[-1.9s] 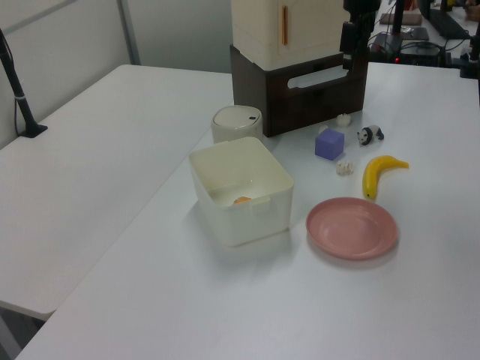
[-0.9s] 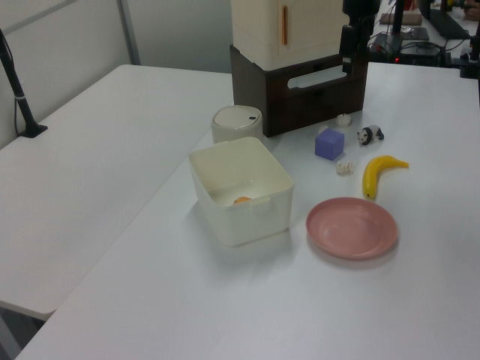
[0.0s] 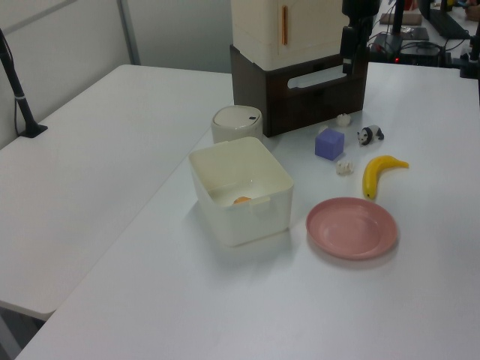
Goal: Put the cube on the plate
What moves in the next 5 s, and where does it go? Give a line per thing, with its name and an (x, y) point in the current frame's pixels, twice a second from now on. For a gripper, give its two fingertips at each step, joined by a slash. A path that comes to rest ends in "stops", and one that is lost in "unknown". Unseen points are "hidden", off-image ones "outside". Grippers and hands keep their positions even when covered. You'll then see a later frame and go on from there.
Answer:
gripper: (360, 58)/(348, 73) (365, 60)/(353, 75) (375, 61)/(364, 77) (367, 56)/(355, 73) (361, 61)/(348, 77) (355, 77)/(342, 95) (350, 105)/(338, 125) (345, 114)/(334, 133) (344, 126)/(331, 146) (344, 131)/(332, 151) (343, 139)/(334, 152)

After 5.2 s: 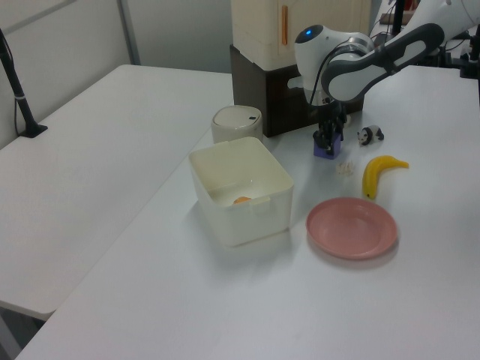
purple cube: (327, 144) (317, 141) (329, 168) (340, 194) (344, 216) (361, 228) stops
gripper: (340, 141)/(332, 153) (328, 136)/(320, 149) (343, 163)/(336, 179) (355, 188)/(350, 206) (360, 185)/(351, 214) (358, 180)/(348, 211) (352, 115)/(332, 139) (370, 47)/(348, 61) (396, 25)/(374, 36) (384, 32)/(363, 44) (381, 32)/(359, 44)

